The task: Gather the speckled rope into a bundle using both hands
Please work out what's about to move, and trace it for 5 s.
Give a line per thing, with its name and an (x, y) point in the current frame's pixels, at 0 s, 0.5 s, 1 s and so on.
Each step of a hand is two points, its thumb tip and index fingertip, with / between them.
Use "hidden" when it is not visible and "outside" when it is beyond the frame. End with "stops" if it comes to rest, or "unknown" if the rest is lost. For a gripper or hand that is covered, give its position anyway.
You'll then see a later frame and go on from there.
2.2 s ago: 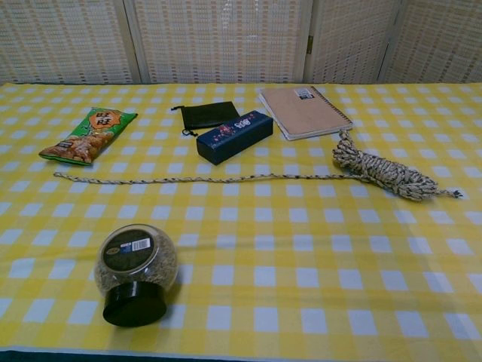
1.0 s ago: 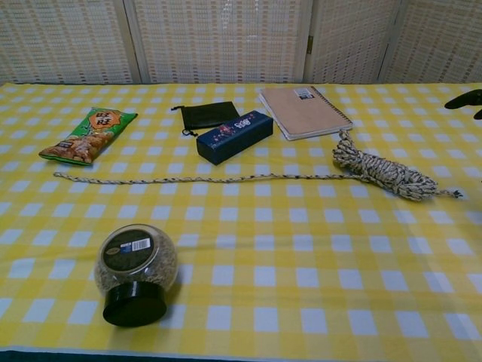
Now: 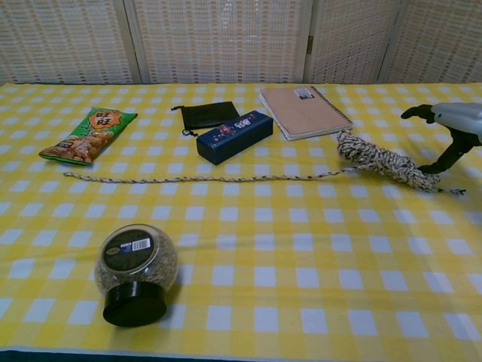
speckled rope: (373, 162) (370, 165) (369, 164) (369, 164) (369, 165) (362, 161) (350, 151) (347, 145) (347, 146) (348, 148) (350, 149)
left robot hand: outside outside outside outside outside outside outside (56, 164)/(72, 138) (76, 175)/(85, 163) (78, 180)/(85, 173) (81, 181)/(84, 176)
right robot hand: (419, 169)/(401, 117) (407, 176)/(386, 125) (390, 181)/(373, 142) (385, 178)/(374, 152) (383, 175)/(375, 154) (374, 167)/(368, 149) (365, 155)/(354, 137) (361, 148)/(351, 130) (361, 149)/(351, 131) (362, 151)/(352, 133) (363, 152)/(354, 134)

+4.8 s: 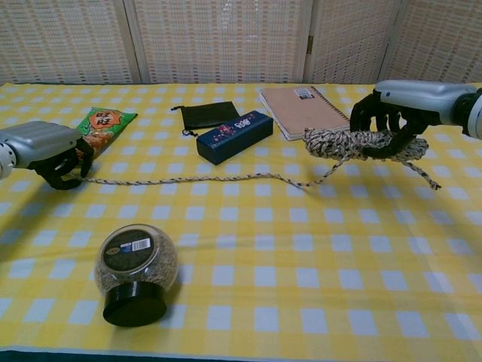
speckled rope: (349, 149) (350, 149) (352, 146) (338, 122) (242, 149) (182, 161) (178, 115) (209, 65) (230, 32) (224, 21) (213, 54)
left robot hand: (80, 182)/(84, 176) (82, 180)/(85, 176) (81, 176)/(84, 172) (61, 118)/(64, 113) (89, 69)/(92, 63) (148, 60)/(151, 54) (111, 85)/(116, 77) (39, 113)/(42, 106) (1, 142)/(5, 134) (14, 152)/(17, 146) (45, 126)/(48, 121)
right robot hand: (363, 152)/(353, 134) (363, 152)/(354, 134) (364, 149)/(355, 130) (355, 125)/(347, 103) (269, 155)/(252, 126) (188, 166)/(185, 138) (178, 115)/(185, 92) (209, 64)/(224, 44) (240, 29)/(255, 15) (230, 5)/(247, 0) (212, 45)/(221, 14)

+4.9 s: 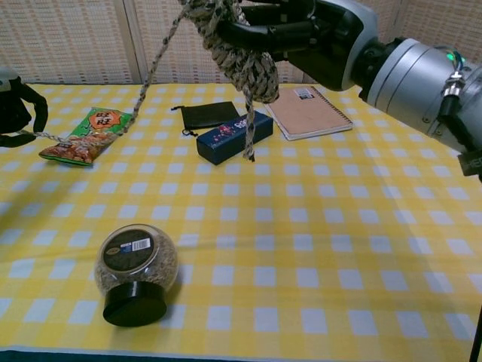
speckled rope: (222, 42) (174, 101) (162, 138) (170, 140) (206, 85) (221, 44) (212, 50) (176, 86) (163, 127) (147, 153) (153, 145)
left robot hand: (35, 137)/(38, 131) (86, 83)/(90, 78) (138, 70)/(141, 65) (156, 70)/(160, 64) (113, 87)/(116, 79) (76, 120)/(79, 112) (72, 117)/(75, 110) (94, 103)/(97, 96) (116, 87)/(120, 80) (127, 86)/(132, 81) (124, 83)/(128, 78)
right robot hand: (218, 28)/(230, 0) (188, 112)/(186, 72) (166, 147)/(169, 116) (168, 146)/(177, 122) (203, 86)/(223, 72) (222, 27)/(242, 17) (209, 36)/(224, 8) (184, 94)/(187, 54) (175, 139)/(169, 99) (156, 161)/(151, 127) (153, 150)/(158, 123)

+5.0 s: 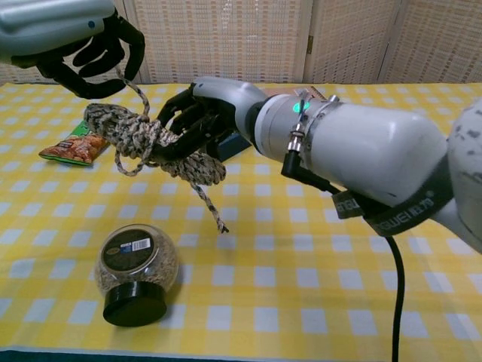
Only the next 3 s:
speckled rope: (153, 145) (162, 117) (167, 87) (173, 66) (183, 53) (212, 36) (267, 35)
left robot hand: (124, 83)/(128, 78) (123, 85)/(127, 78) (122, 87)/(125, 79) (118, 92)/(120, 82) (109, 109)/(127, 77) (86, 115)/(109, 73) outside
right robot hand: (153, 150)/(158, 123) (156, 122)/(168, 97) (160, 93)/(176, 70) (169, 71)/(185, 48) (183, 59)/(197, 33) (211, 40)/(222, 8) (268, 38)/(280, 3)

